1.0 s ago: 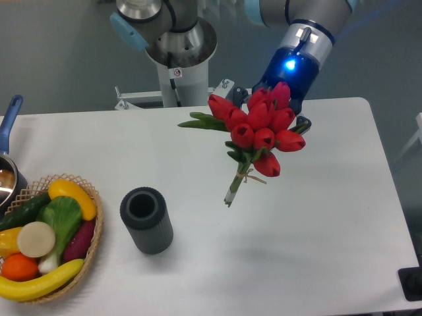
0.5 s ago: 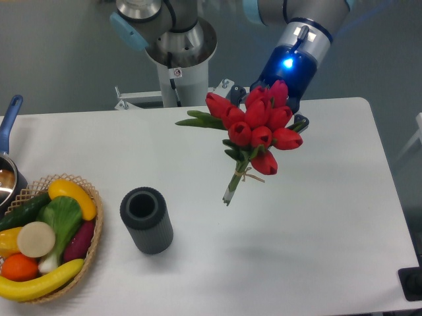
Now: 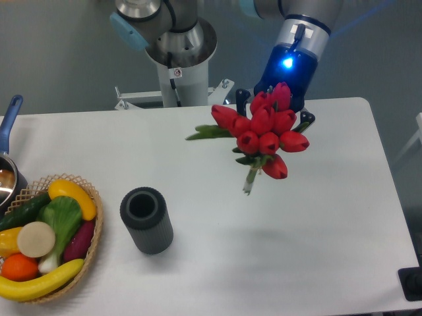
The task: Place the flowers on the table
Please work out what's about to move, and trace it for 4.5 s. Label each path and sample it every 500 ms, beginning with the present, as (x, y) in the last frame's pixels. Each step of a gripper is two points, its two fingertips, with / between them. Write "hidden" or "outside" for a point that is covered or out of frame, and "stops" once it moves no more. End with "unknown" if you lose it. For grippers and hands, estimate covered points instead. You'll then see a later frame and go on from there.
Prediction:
red tulip bouquet: (259, 136) (260, 151) (246, 172) (239, 190) (240, 200) (239, 206) (238, 213) (237, 219) stops
gripper: (262, 161)/(245, 154) (275, 165)/(259, 161) (262, 176)/(249, 172) (259, 187)/(247, 182) (254, 199)/(243, 193) (251, 208)/(241, 202) (251, 212)/(240, 206) (260, 218)/(235, 203) (269, 220)/(238, 204) (293, 207)/(257, 192)

